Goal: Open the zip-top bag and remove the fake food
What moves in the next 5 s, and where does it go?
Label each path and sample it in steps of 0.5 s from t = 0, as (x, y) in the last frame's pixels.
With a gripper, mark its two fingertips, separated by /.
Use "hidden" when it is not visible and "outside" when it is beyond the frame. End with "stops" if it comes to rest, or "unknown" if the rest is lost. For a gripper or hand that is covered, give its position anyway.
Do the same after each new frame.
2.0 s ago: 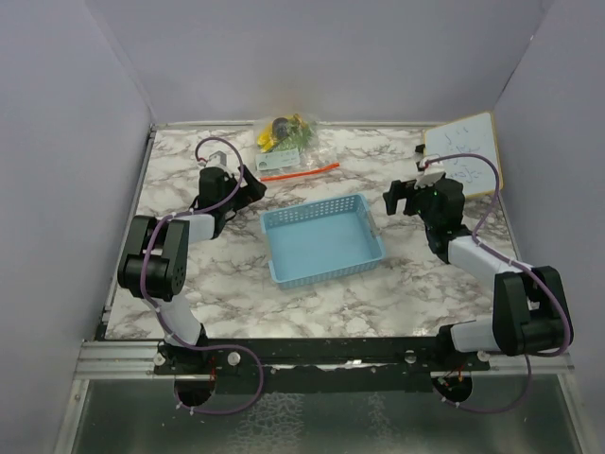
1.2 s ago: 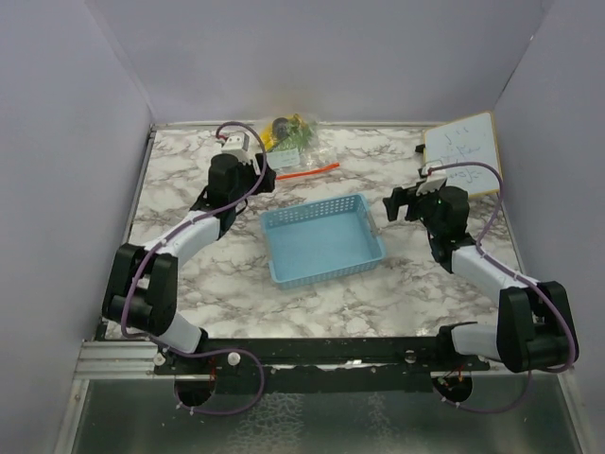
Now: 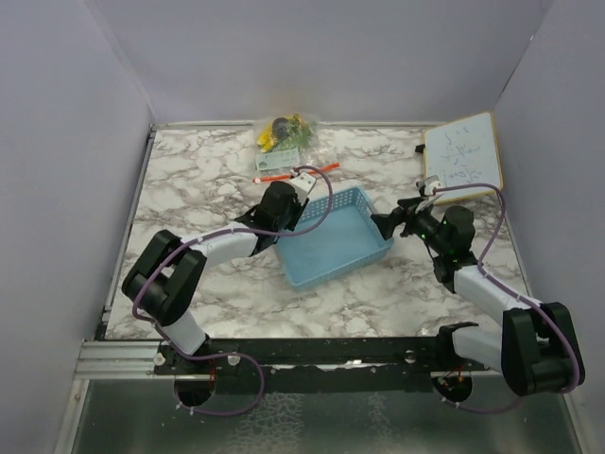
light blue plastic basket: (332, 237) (332, 221) (331, 208) (286, 181) (203, 176) (201, 192) stops
clear zip-top bag with orange zipper: (292, 149) (292, 149) (292, 149) (292, 149) (292, 149) (292, 149) (292, 149) (292, 149) (292, 148) (291, 148) (303, 158)
fake green leafy vegetable: (294, 138) (294, 138) (294, 138) (294, 138) (294, 138) (294, 138) (294, 138) (294, 138) (294, 138) (295, 139) (310, 156)
fake yellow bananas: (273, 135) (273, 135) (273, 135) (273, 135) (273, 135) (273, 135) (273, 135) (273, 135) (273, 135) (274, 136) (292, 150)
fake dark round fruit: (281, 127) (281, 127) (280, 126) (280, 126) (280, 126) (280, 126) (280, 126) (280, 126) (280, 126) (281, 128) (301, 142)
robot's left gripper: (290, 208)/(297, 213) (286, 214)/(293, 217) (288, 216)/(288, 216) (237, 187)/(237, 187) (179, 208)/(180, 208) (171, 225)/(198, 208) (192, 195)/(222, 180) (212, 190)/(243, 180) (208, 191)/(241, 185) (207, 191)/(240, 186) (222, 195)/(255, 193)
robot's right gripper: (373, 214)/(398, 201) (368, 214)/(391, 200) (369, 214)/(392, 199) (367, 211)/(390, 197) (366, 214)/(388, 199) (365, 215)/(386, 200) (363, 208)/(384, 194) (345, 167)/(361, 168) (328, 169)/(340, 176) (327, 160)/(327, 160) (341, 157)/(341, 157)

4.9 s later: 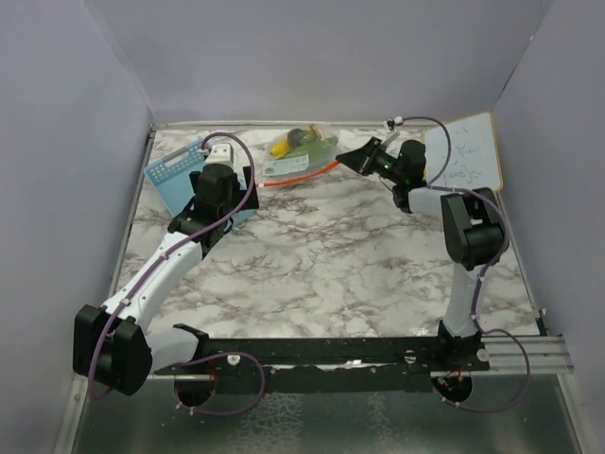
clear zip-top bag with orange zipper: (299, 154) (331, 190) (351, 215) (362, 202) (372, 191) (375, 186) stops
fake green leafy vegetable: (307, 150) (331, 195) (353, 224) (363, 213) (373, 200) (378, 194) stops
fake yellow bananas: (287, 145) (327, 187) (357, 232) (360, 227) (362, 217) (364, 213) stops
fake dark round fruit: (296, 137) (341, 178) hidden hidden (372, 204) stops
robot's left gripper: (218, 193)/(252, 190) (238, 198)/(271, 199) (255, 207)/(285, 212) (254, 205)/(285, 210) (260, 203)/(290, 206) (287, 179)/(310, 179) (322, 149)/(335, 155) (330, 151)/(337, 155) (332, 149)/(336, 151) stops
robot's right gripper: (337, 158)/(338, 158) (362, 179)/(362, 179) (368, 178)/(369, 178) (369, 168)/(391, 167) (377, 171)/(399, 172) (376, 175)/(401, 176) (381, 174)/(410, 172) (383, 173)/(413, 170) (383, 174)/(413, 170) (383, 174)/(412, 170) (387, 175)/(408, 171)

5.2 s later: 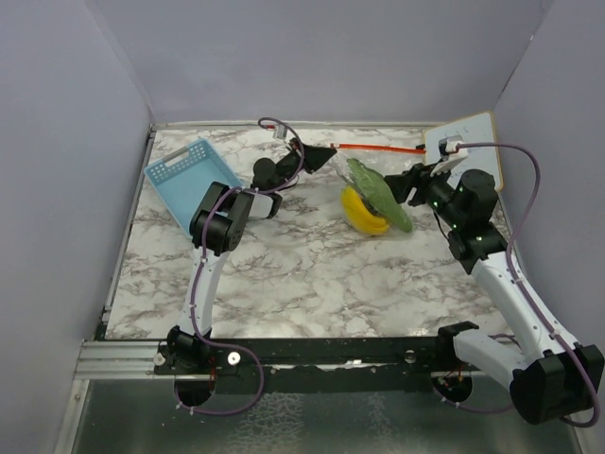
clear zip-top bag with orange zipper: (376, 186) (370, 195) (344, 203) (320, 219) (322, 222) (329, 222) (359, 238) (358, 246) (354, 242) (354, 242) (346, 235)
fake green leafy vegetable: (378, 194) (372, 198) (345, 209) (319, 220) (319, 222) (328, 221) (351, 234) (346, 244) (343, 241) (343, 240) (334, 232)
fake yellow bananas: (362, 212) (363, 223) (329, 222) (304, 238) (305, 242) (309, 235) (326, 236) (326, 249) (321, 245) (321, 245) (315, 238)
robot's left gripper: (333, 148)/(333, 148) (329, 169)/(329, 169) (327, 176)/(327, 176) (325, 188)/(325, 188) (324, 195)/(324, 195) (326, 170)/(326, 170) (343, 204)/(343, 204) (340, 202)/(340, 202) (341, 201)/(341, 201) (340, 199)/(340, 199) (331, 190)/(331, 190)
robot's right gripper: (386, 176)/(402, 172) (370, 178)/(377, 173) (346, 193)/(355, 180) (335, 192)/(346, 172) (322, 192)/(330, 172) (325, 189)/(332, 165) (347, 177)/(359, 149) (343, 187)/(349, 173) (342, 202)/(346, 191) (343, 197)/(344, 195) (348, 205)/(349, 202)

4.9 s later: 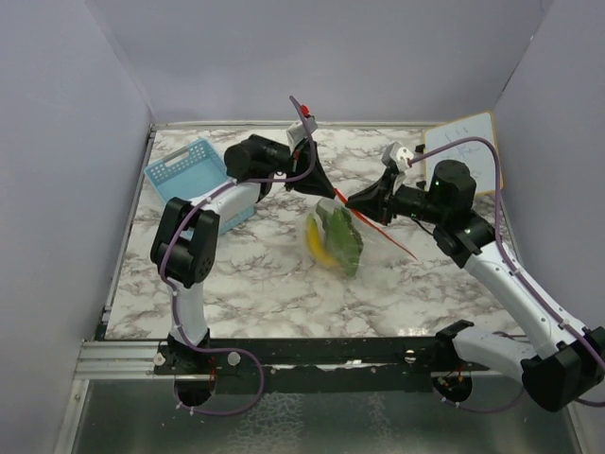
clear zip-top bag with orange zipper: (352, 240) (319, 212) (306, 199) (306, 204) (311, 212) (316, 213) (322, 211) (355, 208) (359, 212) stops
fake green leafy vegetable: (340, 237) (308, 211) (296, 197) (297, 201) (304, 209) (309, 208) (314, 202) (346, 208) (349, 212) stops
fake yellow bananas: (320, 243) (294, 216) (282, 205) (278, 204) (282, 209) (296, 213) (325, 220) (365, 231) stops
fake dark round fruit: hidden hidden hidden hidden hidden hidden (328, 211) (363, 230) (369, 232) stops
robot's left gripper: (334, 193)/(334, 193) (294, 162)/(294, 162) (279, 144)/(279, 144) (306, 174)/(306, 174) (315, 182)/(315, 182) (317, 184)/(317, 184) (318, 142)/(314, 160) (299, 130)/(321, 136) (315, 171)/(330, 177) (316, 175)/(337, 184) (325, 178)/(345, 188)
robot's right gripper: (346, 202)/(347, 200) (356, 219)/(357, 218) (359, 222)/(360, 220) (354, 225)/(362, 214) (347, 211)/(353, 203) (344, 206)/(347, 203) (343, 197)/(344, 196) (350, 184)/(351, 184) (353, 190)/(354, 189) stops

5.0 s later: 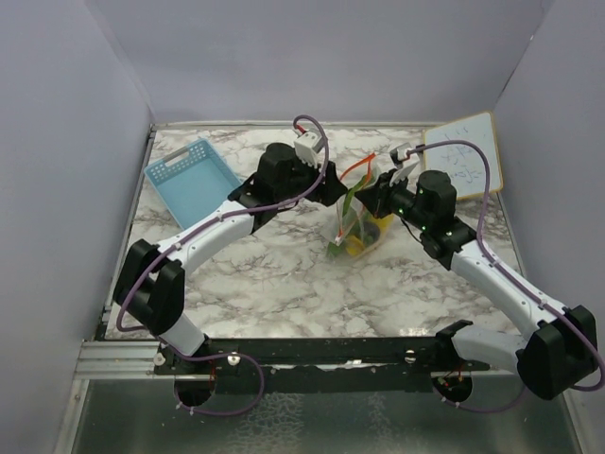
clear zip-top bag with orange zipper: (360, 212) (359, 214) (351, 216) (332, 212) (313, 208) (318, 213) (333, 225) (334, 228) (332, 230) (335, 226) (304, 197)
fake green leafy vegetable: (350, 213) (351, 219) (347, 223) (331, 215) (314, 204) (320, 208) (337, 220) (334, 219) (331, 219) (340, 219) (309, 189)
fake yellow bananas: (369, 233) (367, 236) (361, 241) (335, 228) (306, 211) (304, 211) hidden hidden (322, 210) (333, 211) (301, 203)
fake dark round fruit: (370, 232) (369, 234) (363, 238) hidden hidden hidden hidden hidden hidden hidden (301, 194)
robot's left gripper: (325, 178)/(345, 188) (344, 186)/(344, 186) (344, 173)/(344, 173) (312, 145)/(312, 145) (321, 165)/(321, 165) (344, 185)/(344, 185) (351, 202)/(351, 202) (358, 212)/(358, 212) (352, 218)/(352, 218) (346, 220)/(346, 220) (299, 160)/(299, 160)
robot's right gripper: (355, 193)/(356, 192) (353, 201)/(353, 200) (331, 209)/(332, 209) (288, 193)/(288, 193) (307, 233)/(307, 233) (332, 246)/(333, 245) (352, 245)/(368, 246) (354, 248)/(362, 252) (354, 242)/(354, 242) (362, 251)/(363, 252) (331, 199)/(332, 199)

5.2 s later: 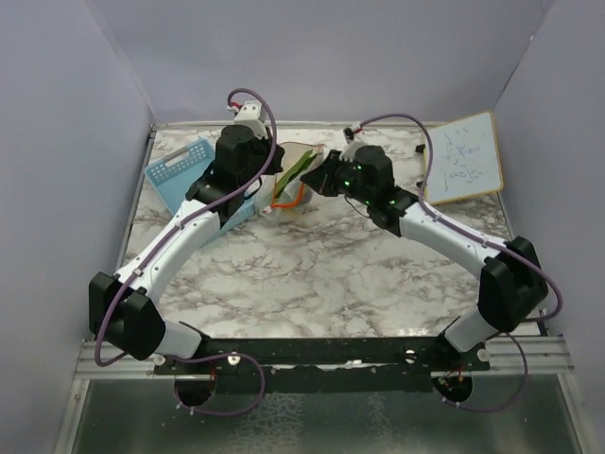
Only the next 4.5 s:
clear zip-top bag with orange zipper: (289, 183) (310, 206) (326, 221) (326, 221) (323, 221) (322, 222) (324, 224) (330, 227) (330, 226) (326, 222)
fake green leafy vegetable: (294, 174) (315, 199) (330, 211) (329, 211) (324, 212) (322, 212) hidden (337, 218) (347, 222) (355, 210)
fake yellow bananas: (286, 199) (300, 207) hidden hidden hidden hidden hidden hidden (313, 234) (312, 239)
robot's left gripper: (284, 150)/(284, 150) (318, 193)/(318, 193) (348, 212)/(348, 212) (346, 209)/(346, 209) (346, 213)/(346, 213) (347, 210)/(347, 210) (347, 220)/(347, 220) (346, 216)/(346, 216) (342, 197)/(342, 197) (316, 209)/(316, 209)
robot's right gripper: (301, 178)/(302, 178) (329, 219)/(330, 219) (363, 227)/(368, 228) (342, 231)/(342, 231) (331, 222)/(334, 226) (320, 217)/(332, 232) (322, 217)/(326, 223) (333, 225)/(334, 226) (341, 238)/(342, 239) (361, 223)/(363, 223)

